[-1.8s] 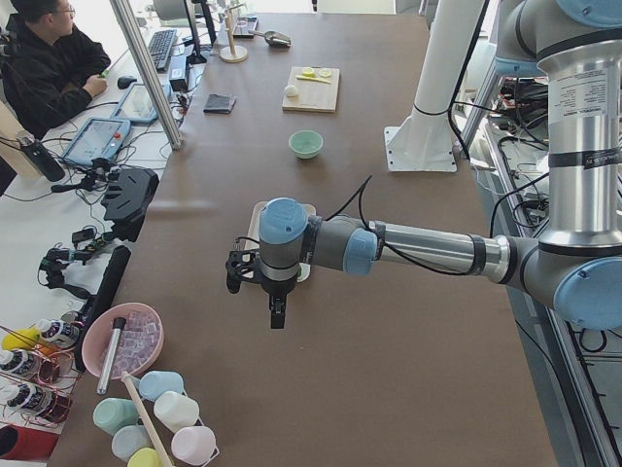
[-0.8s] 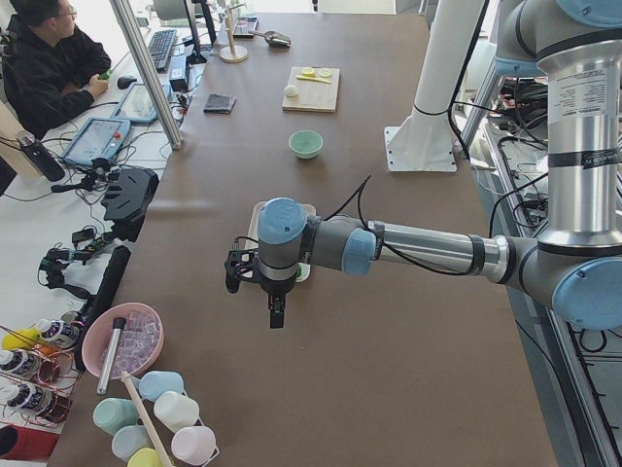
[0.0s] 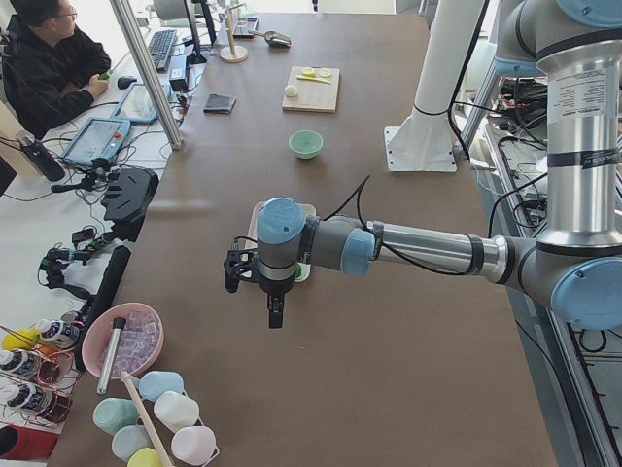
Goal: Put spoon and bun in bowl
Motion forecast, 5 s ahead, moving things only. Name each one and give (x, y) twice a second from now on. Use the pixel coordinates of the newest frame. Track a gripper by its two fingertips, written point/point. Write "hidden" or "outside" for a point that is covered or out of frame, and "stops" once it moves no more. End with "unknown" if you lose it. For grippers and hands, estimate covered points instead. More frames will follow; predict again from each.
white spoon: hidden hidden hidden (282, 230) (282, 230) (282, 230) (282, 230) (282, 230) (282, 230) (281, 214) (280, 187)
left gripper: (275, 328)/(275, 324) (264, 309)/(265, 305) (258, 285)/(259, 281) (255, 256)/(256, 252) (256, 241)/(257, 237) (264, 237)/(265, 233) (270, 236)/(272, 232) (272, 236)/(275, 232) (273, 236)/(278, 232) (273, 220)/(279, 217) (271, 193)/(278, 190)
right gripper: (315, 12)/(315, 10) (313, 11)/(313, 9) (312, 10)/(312, 8) (309, 9)/(309, 7) (304, 11)/(304, 9) (299, 19)/(299, 17) (296, 25)/(296, 23) (294, 28)/(293, 26) (291, 30)/(291, 28) (291, 40)/(290, 38) (292, 55)/(291, 53)

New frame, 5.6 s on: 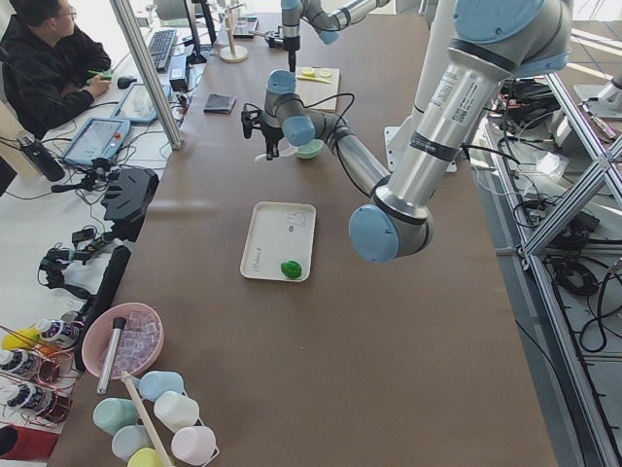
white spoon: (278, 154) (282, 147) (286, 141) (290, 136) (291, 134) (294, 137) (296, 141) (299, 145) hidden hidden hidden
left gripper: (269, 160)/(276, 157) (274, 153)/(281, 150) (279, 147)/(285, 143) (283, 142)/(289, 138) (284, 139)/(290, 136) (282, 139)/(289, 136) (280, 140)/(286, 137) (279, 142)/(284, 138) (269, 155)/(273, 152) (256, 175)/(259, 171) (243, 194)/(245, 190)
right gripper: (293, 74)/(293, 71) (292, 78)/(292, 75) (292, 83)/(292, 79) (291, 86)/(291, 83) (288, 86)/(288, 82) (287, 86)/(287, 82) (287, 86)/(287, 82) (286, 86)/(286, 82) (294, 96)/(294, 92) (305, 110)/(305, 106) (316, 124)/(317, 120)

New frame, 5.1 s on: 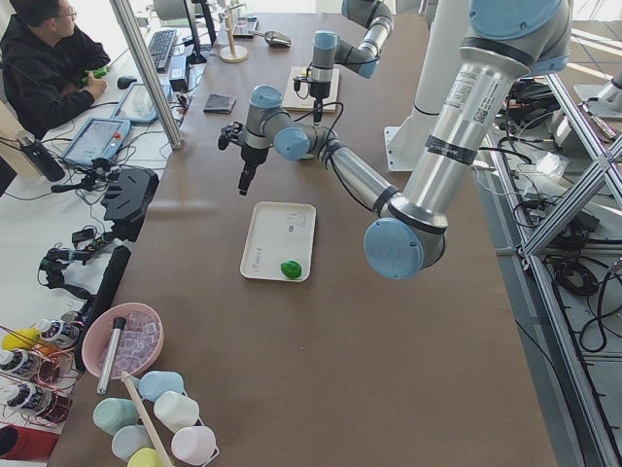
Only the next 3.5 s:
left gripper: (242, 196)/(244, 192) (243, 197)/(245, 193) (244, 205)/(245, 201) (245, 225)/(243, 220) (246, 258)/(243, 252) (247, 298)/(244, 292) (252, 329)/(250, 324) (261, 341)/(260, 337)
right gripper: (317, 125)/(318, 122) (310, 119)/(311, 115) (306, 105)/(307, 101) (305, 72)/(306, 69) (306, 48)/(307, 45) (307, 29)/(308, 26) (309, 16)/(309, 14) (311, 16)/(311, 14)

